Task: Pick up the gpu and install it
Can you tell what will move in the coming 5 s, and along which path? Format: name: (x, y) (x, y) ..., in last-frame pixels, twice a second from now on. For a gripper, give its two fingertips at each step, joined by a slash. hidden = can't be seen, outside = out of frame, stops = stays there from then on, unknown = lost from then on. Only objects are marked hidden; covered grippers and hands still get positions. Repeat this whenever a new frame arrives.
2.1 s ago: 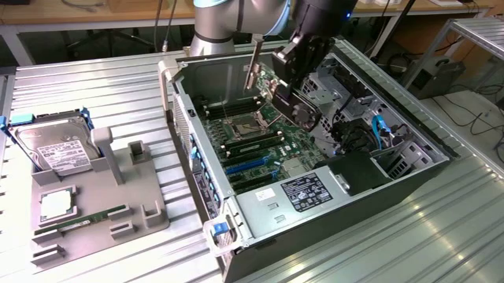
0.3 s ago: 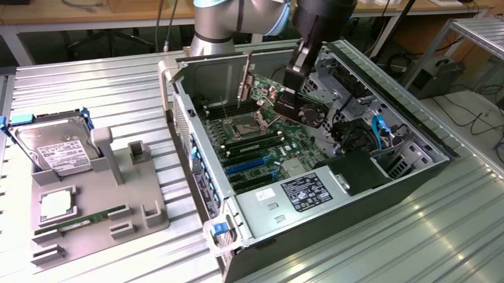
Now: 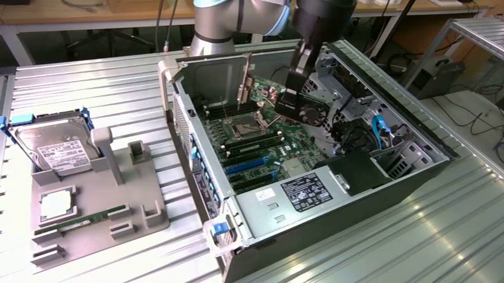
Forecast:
graphics card with black fan: (287, 101) (287, 102) (287, 103) (286, 104) (285, 106) (284, 109) (283, 112) (279, 116) (274, 121) (269, 126) (265, 131)
gripper: (292, 95)/(290, 100) (292, 95)/(291, 101) (293, 95)/(292, 101) (292, 97)/(292, 103) (291, 99)/(292, 105) (290, 101)/(292, 107) (288, 103)/(291, 110) (287, 105)/(291, 111) (283, 110)/(287, 117) (273, 117)/(277, 123) (267, 122)/(271, 128)

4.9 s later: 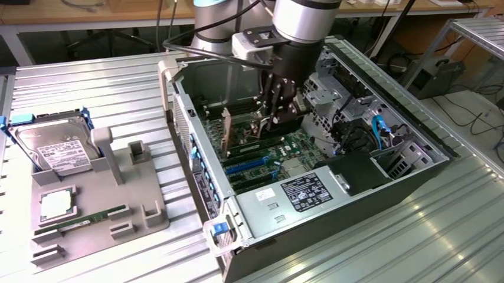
graphics card with black fan: (265, 130) (262, 135) (259, 139) (257, 143) (254, 146) (252, 149) (251, 150) (250, 152) (249, 154) stops
gripper: (268, 121)/(272, 127) (265, 125)/(269, 131) (263, 129)/(267, 136) (261, 134)/(265, 141) (259, 137)/(263, 144) (257, 140)/(261, 146) (256, 142)/(259, 149) (255, 144)/(258, 150) (254, 146)/(258, 152) stops

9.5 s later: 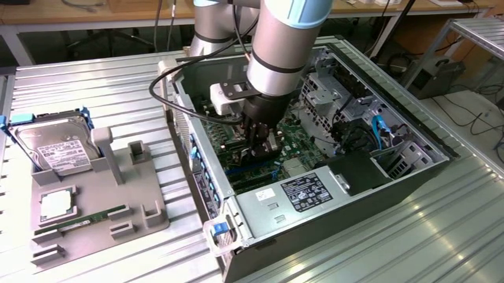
gripper: (248, 150)/(251, 156) (248, 150)/(251, 156) (248, 150)/(251, 157) (248, 150)/(252, 158) (248, 147)/(253, 157) (249, 142)/(254, 152) (249, 142)/(253, 151) (250, 145)/(250, 146) (247, 146)/(247, 146) stops

